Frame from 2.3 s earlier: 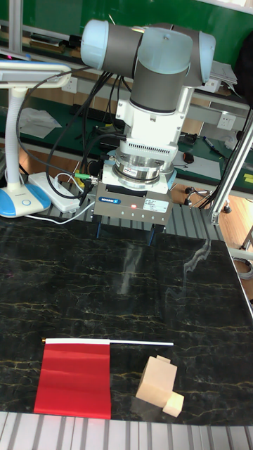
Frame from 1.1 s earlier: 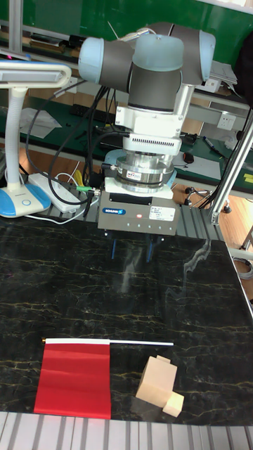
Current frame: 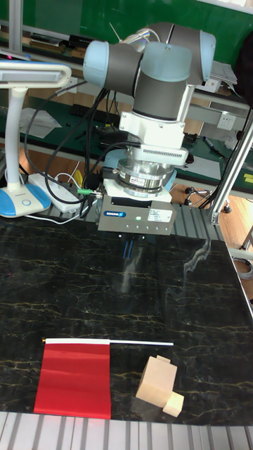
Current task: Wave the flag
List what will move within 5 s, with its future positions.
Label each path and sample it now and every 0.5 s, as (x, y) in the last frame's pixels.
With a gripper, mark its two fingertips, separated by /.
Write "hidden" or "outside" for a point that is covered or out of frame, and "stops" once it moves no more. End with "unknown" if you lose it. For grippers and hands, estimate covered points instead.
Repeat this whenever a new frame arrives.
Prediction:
gripper: (124, 257)/(128, 258) (127, 256)/(131, 255) (129, 257)/(133, 256) (130, 260)/(135, 259) (131, 262)/(136, 262) (128, 262)/(133, 262) (121, 259)/(126, 259) (117, 260)/(122, 260) (122, 268)/(126, 268) (128, 277)/(133, 277) (134, 284)/(139, 284)

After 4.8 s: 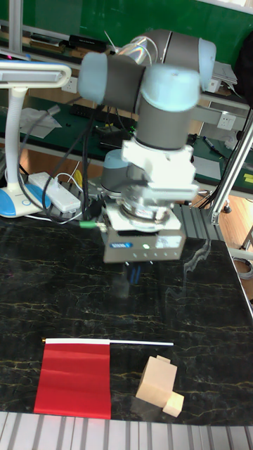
gripper: (132, 283)/(137, 283) (138, 285)/(143, 285) (145, 287)/(150, 287) (152, 289)/(157, 289) (157, 291)/(161, 291) (158, 290)/(162, 291) (158, 297)/(162, 297) (156, 312)/(160, 312) (150, 319)/(154, 317) (149, 321)/(151, 319) (144, 322)/(145, 319)

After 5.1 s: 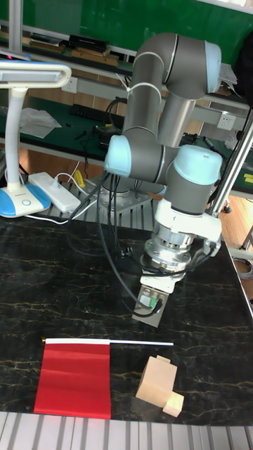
gripper: (143, 322)/(144, 319) (145, 319)/(147, 316) (147, 315)/(149, 313) (147, 311)/(151, 310) (151, 312)/(155, 311) (152, 312)/(157, 312) (152, 312)/(157, 312) (151, 319)/(155, 318) (149, 330)/(153, 329) (145, 342)/(149, 340) (142, 346)/(145, 343)

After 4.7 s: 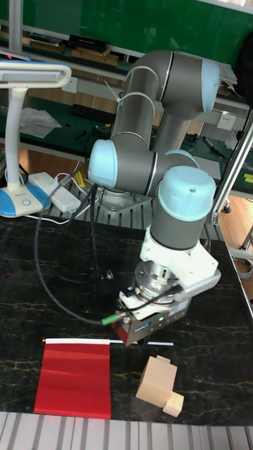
gripper: (143, 347)/(147, 345) (141, 345)/(144, 342) (139, 344)/(141, 340) (142, 345)/(142, 342) (145, 346)/(145, 342) (147, 345)/(147, 340) (146, 346)/(146, 340) (144, 349)/(144, 342) (139, 340)/(139, 333) (136, 336)/(136, 329) (136, 337)/(136, 330)

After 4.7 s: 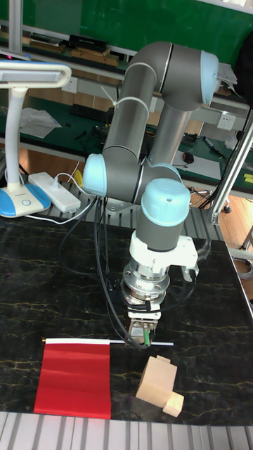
red flag with white pole: (77, 376) (77, 376) (77, 376) (77, 376) (77, 376) (77, 376) (77, 376) (77, 377) (75, 373) (73, 365) (65, 354)
gripper: (136, 335)/(136, 329) (137, 337)/(137, 331) (138, 339)/(138, 333) (138, 341)/(138, 334) (139, 342)/(139, 335) (139, 343)/(139, 337) (140, 344)/(140, 339) (141, 346)/(141, 342) (141, 343)/(141, 340) (139, 338)/(139, 334) (129, 327)/(130, 324)

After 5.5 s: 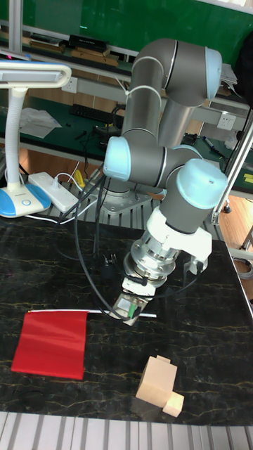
red flag with white pole: (55, 342) (52, 340) (49, 338) (66, 343) (83, 348) (99, 322) (113, 297) (125, 272) (110, 268) (89, 273) (75, 293)
gripper: (117, 315)/(118, 312) (112, 311)/(113, 308) (107, 307)/(108, 304) (116, 304)/(116, 300) (126, 301)/(126, 297) (133, 276)/(133, 272) (141, 252)/(140, 248) (148, 229)/(147, 226) (138, 232)/(137, 229) (124, 240)/(123, 236) (112, 244)/(112, 240)

